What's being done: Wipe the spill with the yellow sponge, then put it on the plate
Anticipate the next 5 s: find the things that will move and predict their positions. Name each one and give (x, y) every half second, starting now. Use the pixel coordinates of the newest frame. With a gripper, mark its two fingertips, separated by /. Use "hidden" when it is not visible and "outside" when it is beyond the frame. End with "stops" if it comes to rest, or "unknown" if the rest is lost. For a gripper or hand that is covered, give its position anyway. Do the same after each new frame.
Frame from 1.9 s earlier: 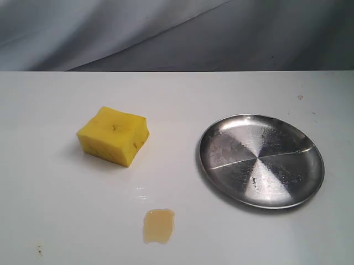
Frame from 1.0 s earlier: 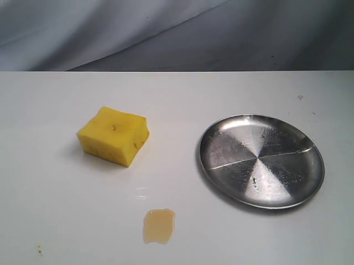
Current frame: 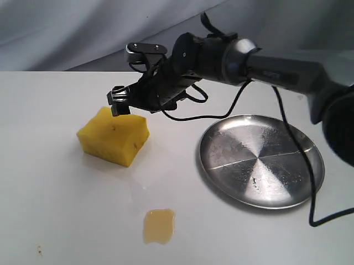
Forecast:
yellow sponge: (113, 136) (112, 139) (119, 125) (180, 125) (195, 183) (186, 211) (142, 195) (129, 178) (124, 189) (119, 201) (122, 193)
robot's right gripper: (111, 107)/(146, 105) (120, 127)/(128, 128) (125, 115)/(132, 114) (181, 111)/(190, 108) (215, 193)/(224, 189) (205, 217)/(212, 214) (132, 195)/(139, 192) (138, 165)/(144, 163) (188, 207)/(194, 204) (150, 216)/(156, 211) (122, 165)/(128, 162)

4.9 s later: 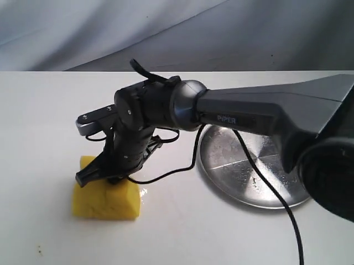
yellow sponge: (107, 189) (183, 207) (134, 234) (138, 221) (141, 208) (145, 195) (218, 109) (236, 129) (252, 149) (254, 151) (257, 152)
robot's right gripper: (108, 179)/(114, 176) (181, 193)/(187, 190) (135, 224)/(142, 220) (155, 177)/(160, 173) (151, 213)/(155, 208) (143, 185)/(149, 180) (218, 98)/(224, 95) (259, 113)/(265, 112) (244, 123)/(277, 116) (256, 108)/(275, 105) (291, 84)/(291, 84)

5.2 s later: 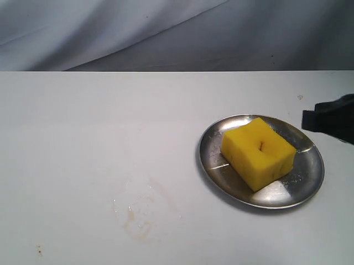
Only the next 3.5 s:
robot's right gripper: (314, 104)/(314, 104) outside outside outside stops

